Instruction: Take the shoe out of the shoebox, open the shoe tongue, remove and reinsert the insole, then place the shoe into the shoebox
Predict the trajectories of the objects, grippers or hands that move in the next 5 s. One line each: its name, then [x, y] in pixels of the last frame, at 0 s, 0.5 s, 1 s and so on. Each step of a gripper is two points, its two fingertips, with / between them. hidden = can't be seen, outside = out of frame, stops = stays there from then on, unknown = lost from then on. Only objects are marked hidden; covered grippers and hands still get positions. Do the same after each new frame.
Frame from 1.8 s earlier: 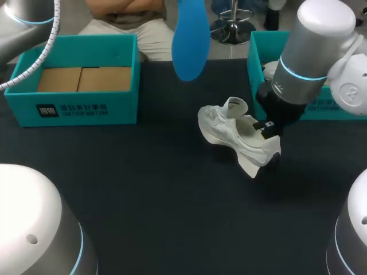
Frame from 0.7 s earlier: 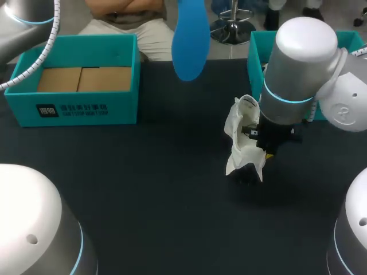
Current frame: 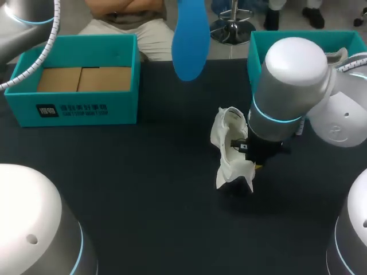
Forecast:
white sneaker: [233, 150] [227, 163] [227, 165] [226, 167] stops
robot's right gripper: [251, 166]/[253, 166] [243, 180]/[244, 180] [238, 184]/[242, 185] [233, 161]/[260, 167] [239, 154]/[271, 162] [233, 143]/[263, 157] [225, 116]/[249, 139] [223, 105]/[240, 132] [222, 106]/[237, 134] [218, 99]/[229, 130] [208, 89]/[212, 123]

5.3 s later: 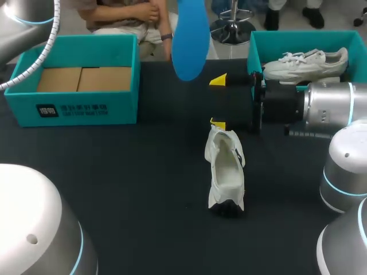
black and blue insole: [191, 33] [191, 33] [191, 33] [188, 30] [175, 31] [165, 36] [163, 44] [161, 52] [159, 62] [157, 72] [160, 89]
robot's left gripper: outside outside outside outside outside [157, 25]/[157, 27] [156, 28]/[156, 30] [158, 22]/[158, 24] [146, 44]/[146, 47] [149, 66]/[148, 68] [153, 85]/[153, 87]

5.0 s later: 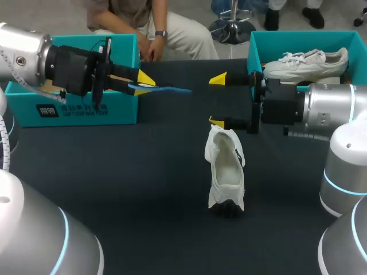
black and blue insole: [160, 89] [170, 103] [190, 110] [199, 109] [201, 105] [201, 105] [200, 109] stops
robot's left gripper: [153, 85]/[153, 87] [163, 102]/[162, 104] [185, 111]/[185, 113] [194, 110]/[194, 112] [196, 109]/[195, 111] [194, 109]/[193, 113] [176, 77]/[168, 109] [157, 51]/[140, 85] [162, 48]/[137, 77] [177, 49]/[147, 70] [211, 41]/[176, 58]
robot's right gripper: [209, 83]/[210, 116] [209, 83]/[210, 116] [209, 83]/[210, 116] [209, 87]/[210, 113] [209, 99]/[209, 101] stops

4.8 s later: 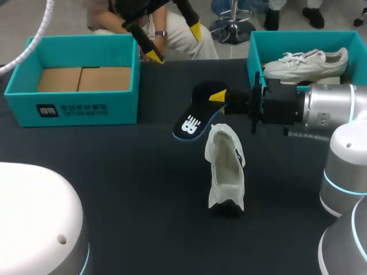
black and blue insole: [200, 111] [200, 111] [200, 116] [203, 119] stops
robot's left gripper: [198, 41]/[165, 60] [216, 41]/[180, 54] [218, 40]/[180, 51] [218, 40]/[180, 51] [218, 40]/[180, 51] [208, 34]/[173, 52] [180, 49]/[153, 75] [169, 56]/[155, 88] [166, 57]/[157, 91] [163, 65]/[157, 97] [183, 79]/[177, 112]
robot's right gripper: [209, 99]/[209, 101] [209, 99]/[209, 101] [208, 104]/[208, 105] [211, 107]/[211, 108] stops

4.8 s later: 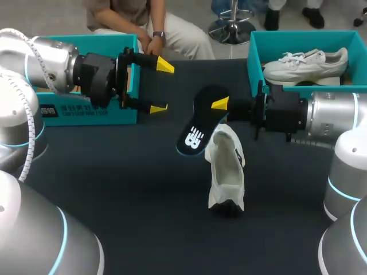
black and blue insole: [204, 119] [204, 119] [204, 119] [204, 119] [204, 118] [202, 117] [199, 116] [193, 119] [190, 121] [189, 122] [187, 124]
robot's left gripper: [173, 73]/[167, 105] [195, 83]/[189, 115] [202, 83]/[196, 114] [204, 92]/[201, 108] [206, 99]/[204, 108] [205, 103]/[205, 105] [199, 103]/[199, 106] [191, 105]/[191, 108] [188, 103]/[188, 105] [187, 104]/[186, 107] [187, 110]/[186, 112]
robot's right gripper: [212, 107]/[212, 109] [212, 107]/[212, 109] [212, 107]/[212, 109] [212, 107]/[212, 109] [212, 107]/[212, 109] [212, 106]/[212, 108] [220, 97]/[220, 118] [245, 97]/[256, 127] [262, 93]/[279, 122] [284, 92]/[302, 114] [311, 99]/[333, 111]

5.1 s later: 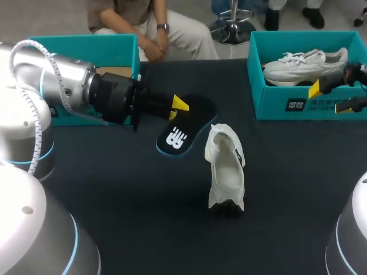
black and blue insole: [187, 124] [187, 125] [188, 125] [188, 125] [188, 125] [188, 125] [186, 133] [190, 148] [206, 164] [219, 174] [225, 175]
robot's left gripper: [187, 110]/[187, 112] [188, 110]/[187, 112] [187, 110]/[187, 112] [187, 110]/[187, 112] [187, 110]/[187, 112] [187, 110]/[187, 112] [187, 110]/[187, 113] [191, 139]/[190, 141] [206, 158]/[205, 160] [216, 168]/[215, 170] [220, 167]/[219, 169]
robot's right gripper: [310, 96]/[334, 109] [309, 94]/[334, 107] [328, 102]/[351, 102] [349, 112]/outside [365, 117]/outside [366, 121]/outside stops

